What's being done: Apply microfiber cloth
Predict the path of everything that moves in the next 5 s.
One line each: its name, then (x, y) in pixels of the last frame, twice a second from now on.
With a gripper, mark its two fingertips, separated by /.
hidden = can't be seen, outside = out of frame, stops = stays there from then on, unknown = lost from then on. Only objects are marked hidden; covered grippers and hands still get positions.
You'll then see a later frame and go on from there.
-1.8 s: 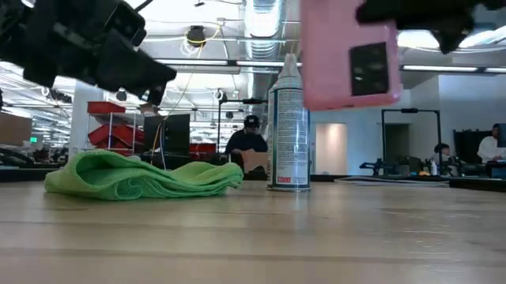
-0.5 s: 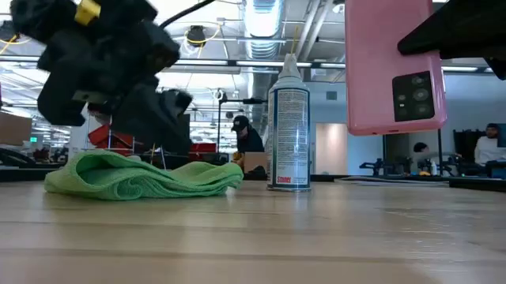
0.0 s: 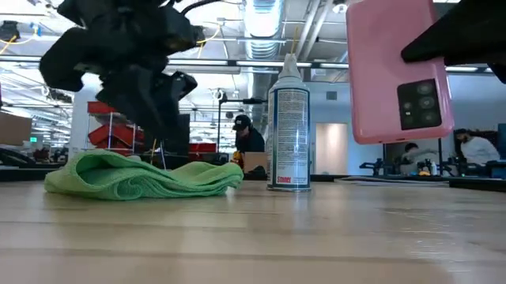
green microfiber cloth: (142, 177) (142, 177) (202, 149) (261, 122) (264, 60) (257, 20) (258, 26) (263, 41) (260, 104) (270, 70) (274, 24)
pink smartphone: (398, 70) (404, 69) (389, 43) (375, 17) (340, 13) (316, 13) (314, 11) (312, 9) (299, 2) (296, 11) (290, 15)
left gripper: (158, 144)/(182, 142) (126, 167)/(155, 167) (181, 138)/(199, 135) (236, 108)/(243, 103) (258, 49)/(262, 44) (269, 12)/(272, 7) (272, 20)/(275, 13) (272, 40)/(275, 34) (255, 93)/(259, 87) (263, 50)/(267, 44) (267, 8)/(271, 3)

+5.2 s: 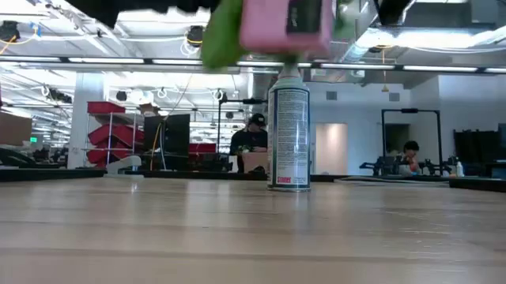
green microfiber cloth: (269, 22) (243, 67) (218, 112) (198, 149) (197, 159) (196, 168) stops
pink smartphone: (287, 13) (327, 53) (367, 93) (400, 126) (408, 131) (415, 137) (415, 142) (425, 142) (406, 183) (401, 193) (402, 193)
left gripper: (263, 6)/(267, 2) (239, 49)/(244, 44) (216, 91)/(220, 86) (198, 128)/(202, 122) (198, 142)/(202, 137) (198, 156)/(202, 152) (195, 157)/(200, 152) (186, 149)/(202, 136) (175, 128)/(198, 115) (162, 112)/(194, 91) (153, 94)/(180, 63)
right gripper: outside outside outside (400, 125)/(405, 123) (409, 135)/(413, 132) (417, 144)/(421, 141) (417, 147)/(422, 143) (429, 150)/(434, 146) (398, 146)/(404, 142) (389, 103)/(394, 106) (378, 112)/(383, 117)

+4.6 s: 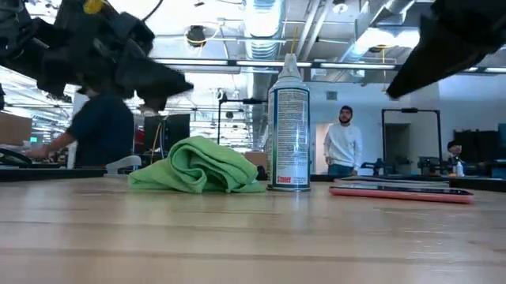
left gripper: (160, 110)/(193, 86) (151, 90)/(177, 58) (142, 69)/(161, 29) (128, 47)/(143, 2) (98, 50)/(115, 7) (98, 53)/(119, 15) (97, 55)/(123, 23) (97, 63)/(124, 35) (100, 79)/(128, 51) (103, 87)/(129, 57) (104, 87)/(129, 56)
right gripper: (388, 93)/(394, 98) (376, 117)/(381, 122) (364, 141)/(368, 146) (337, 131)/(338, 136) (340, 92)/(342, 95) (359, 99)/(361, 102) (378, 106)/(380, 109) (389, 99)/(390, 103) stops

